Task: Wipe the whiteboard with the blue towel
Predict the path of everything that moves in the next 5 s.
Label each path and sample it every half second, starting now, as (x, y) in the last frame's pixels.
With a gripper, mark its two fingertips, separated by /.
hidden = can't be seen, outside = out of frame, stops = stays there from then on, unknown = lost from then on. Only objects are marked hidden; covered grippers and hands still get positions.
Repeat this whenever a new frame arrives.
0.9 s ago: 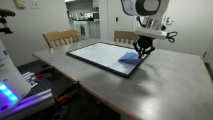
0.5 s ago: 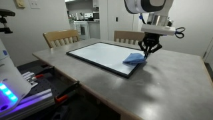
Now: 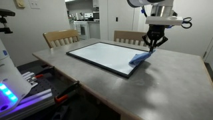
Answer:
blue towel: (140, 58) (150, 52) (153, 44) (151, 50) (147, 55) (138, 52) (134, 52) (131, 52) (127, 52) (123, 51) (122, 51)
gripper: (151, 53)/(151, 53) (153, 40)/(153, 40) (158, 32)/(158, 32) (155, 40)/(155, 40) (149, 44)/(149, 44) (137, 43)/(137, 43) (131, 49)/(130, 48) (127, 48)/(126, 48) (122, 47)/(122, 47) (118, 47)/(118, 47) (115, 49)/(115, 49)

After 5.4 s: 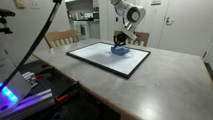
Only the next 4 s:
blue towel: (120, 50) (114, 49) (107, 47) (101, 46) (99, 46) (98, 45) stops
gripper: (114, 49)/(114, 49) (110, 47)/(110, 47) (102, 46)/(102, 46) (96, 44)/(96, 44) (94, 44)/(94, 44) (95, 44)/(95, 44) (92, 43)/(92, 43) (94, 45)/(90, 43) (98, 40)/(91, 36)

